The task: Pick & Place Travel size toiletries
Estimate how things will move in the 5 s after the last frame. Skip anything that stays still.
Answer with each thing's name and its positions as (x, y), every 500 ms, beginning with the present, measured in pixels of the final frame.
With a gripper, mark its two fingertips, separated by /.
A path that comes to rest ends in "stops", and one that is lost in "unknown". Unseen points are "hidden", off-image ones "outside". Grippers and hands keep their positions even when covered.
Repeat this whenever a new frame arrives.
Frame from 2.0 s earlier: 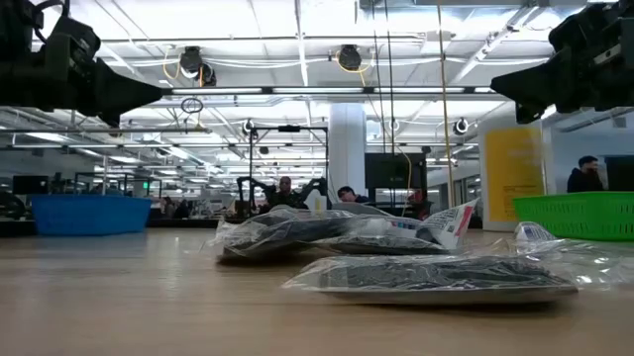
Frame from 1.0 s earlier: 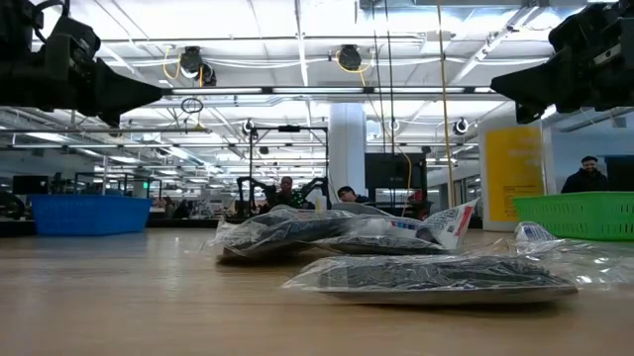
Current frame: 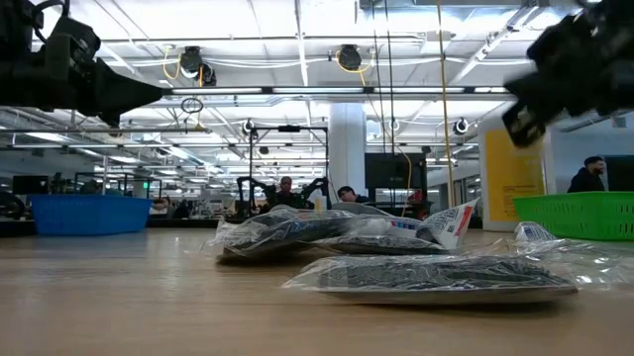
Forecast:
small white printed tube: (535, 238) (535, 238) (535, 238) (525, 209) (565, 181) (603, 173) hidden hidden hidden hidden hidden
robot's left gripper: (165, 94)/(165, 92) (165, 94)/(165, 92) (166, 92)/(165, 91) (166, 92)/(165, 91) (166, 81)/(165, 80) (165, 76)/(165, 74) (167, 84)/(166, 83) (186, 94)/(186, 93) (255, 103)/(256, 102) (283, 129)/(289, 127) (270, 178)/(308, 169)
robot's right gripper: (508, 84)/(507, 86) (531, 155)/(516, 160) (549, 227)/(499, 224) (516, 229)/(511, 229) (534, 147)/(534, 147) (602, 165)/(604, 164) (568, 197)/(574, 194) (545, 183)/(564, 176) (410, 121)/(418, 128) (394, 146)/(395, 151) (394, 157)/(394, 157)

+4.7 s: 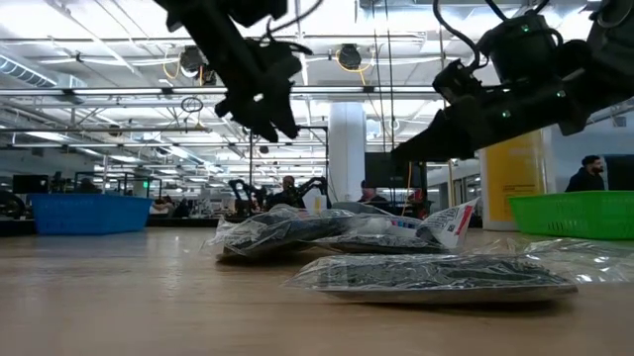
gray deodorant stick: hidden hidden hidden hidden hidden (199, 143) (127, 139) (98, 167) hidden hidden hidden
robot's left gripper: (281, 148)/(299, 143) (262, 189)/(304, 181) (259, 228)/(304, 226) (272, 230)/(303, 230) (267, 222)/(293, 223) (189, 142)/(210, 142) (123, 149)/(142, 157) (91, 178)/(111, 188) (78, 206)/(97, 216) (74, 217)/(92, 227) (66, 206)/(93, 222)
robot's right gripper: (393, 153)/(394, 154) (395, 159)/(395, 158) (404, 167)/(403, 166) (404, 167)/(403, 166) (404, 167)/(403, 166) (404, 167)/(403, 166) (400, 158)/(400, 157) stops

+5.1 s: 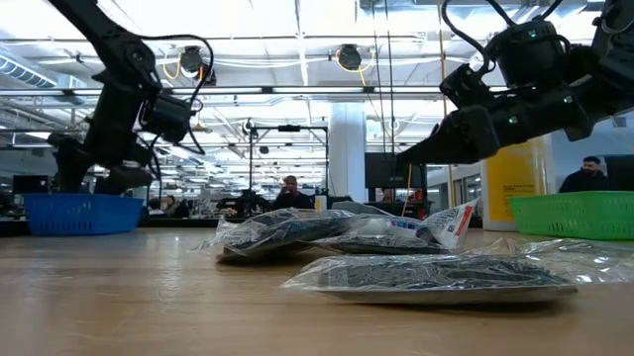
dark blue toiletry container: hidden hidden hidden hidden hidden hidden hidden hidden (459, 187) (550, 121) hidden
robot's left gripper: (66, 197)/(92, 215) (140, 178)/(161, 189) (264, 148)/(283, 139) (266, 133)/(280, 113) (263, 129)/(276, 108) (263, 129)/(276, 108) (262, 129)/(275, 109) (261, 130)/(275, 112) (249, 129)/(268, 117) (245, 133)/(266, 123) (241, 142)/(263, 135)
robot's right gripper: (399, 156)/(399, 155) (403, 147)/(395, 152) (454, 180)/(423, 184) (460, 177)/(418, 172) (410, 219)/(386, 211) (416, 225)/(390, 222) (405, 218)/(384, 221) (395, 244)/(380, 242) (442, 203)/(441, 205) outside outside

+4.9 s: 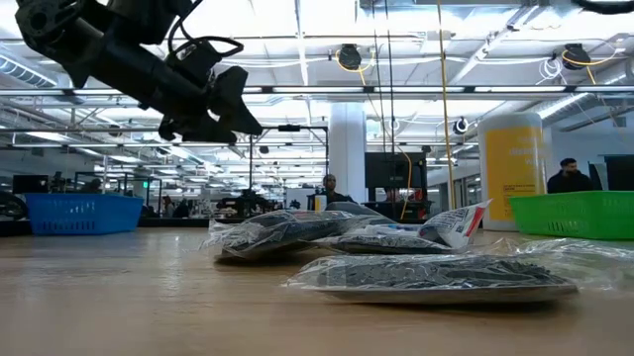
slim clear plastic toiletry packet: (258, 232) (258, 232) (258, 232) (258, 232) (258, 232) (258, 232) (258, 232) (257, 233) (253, 234) (249, 214) (221, 148)
robot's left gripper: (242, 140)/(264, 132) (240, 143)/(262, 136) (240, 143)/(263, 136) (241, 143)/(263, 136) (250, 136)/(270, 128) (269, 141)/(278, 126) (250, 178)/(260, 166) (244, 232)/(252, 228) (247, 237)/(249, 236) (249, 210)/(249, 210) (245, 134)/(245, 134)
robot's right gripper: outside outside outside outside (611, 23)/(629, 61) (414, 135)/(412, 150) (378, 126)/(377, 128) (379, 134)/(377, 133) (382, 139)/(379, 138) stops

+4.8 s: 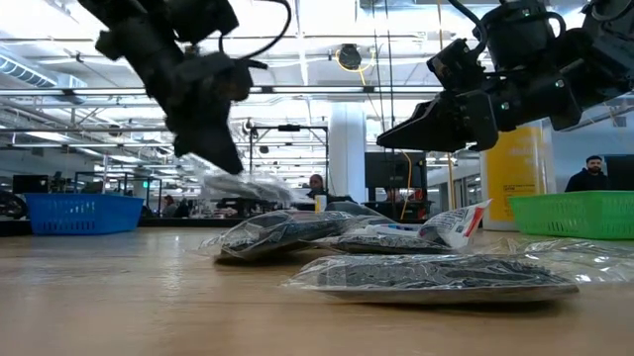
slim clear plastic toiletry packet: (248, 185) (180, 92) hidden hidden hidden hidden hidden hidden hidden hidden hidden
robot's left gripper: (242, 173)/(242, 173) (194, 75)/(194, 75) outside outside outside outside outside (163, 129)/(170, 123) (289, 155)/(297, 151) (306, 181)/(316, 179) (313, 168)/(322, 165)
robot's right gripper: (382, 142)/(379, 140) (381, 140)/(378, 138) (377, 126)/(375, 125) (375, 120)/(374, 120) (375, 120)/(374, 120) (375, 120)/(374, 120) (375, 120)/(374, 120) (378, 124)/(375, 126) (422, 153)/(400, 164) (431, 183)/(420, 186) (414, 245)/(404, 238)

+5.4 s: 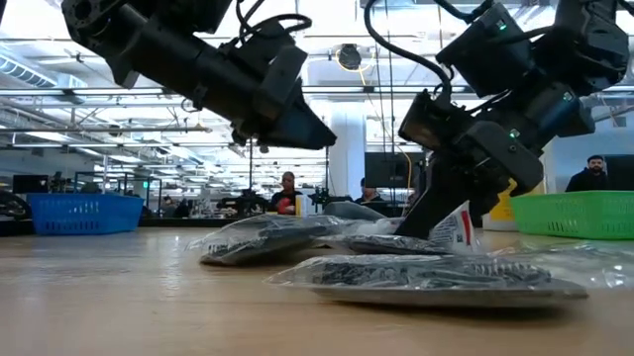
white tube with blue and pink label: (387, 231) (459, 208) (531, 185) (588, 166) hidden hidden hidden hidden hidden hidden hidden
gray deodorant stick: (364, 219) (364, 219) (364, 219) (364, 219) (364, 219) (364, 219) (364, 219) (364, 219) (367, 219) (369, 210) (353, 163)
robot's left gripper: (327, 145)/(336, 140) (324, 118)/(333, 113) (320, 124)/(330, 120) (320, 121)/(329, 117) (314, 123)/(322, 120) (306, 103)/(312, 101) (305, 117)/(314, 109) (287, 143)/(299, 136) (291, 134)/(300, 126) (283, 137)/(292, 132) (308, 131)/(320, 109)
robot's right gripper: (410, 254)/(408, 253) (430, 182)/(430, 183) (537, 163)/(539, 163) (575, 162)/(579, 161) (579, 181)/(586, 179) (526, 171)/(544, 166) (427, 153)/(426, 160) (397, 198)/(385, 195) (371, 225)/(357, 218) (375, 230)/(370, 226) (349, 178)/(345, 173)

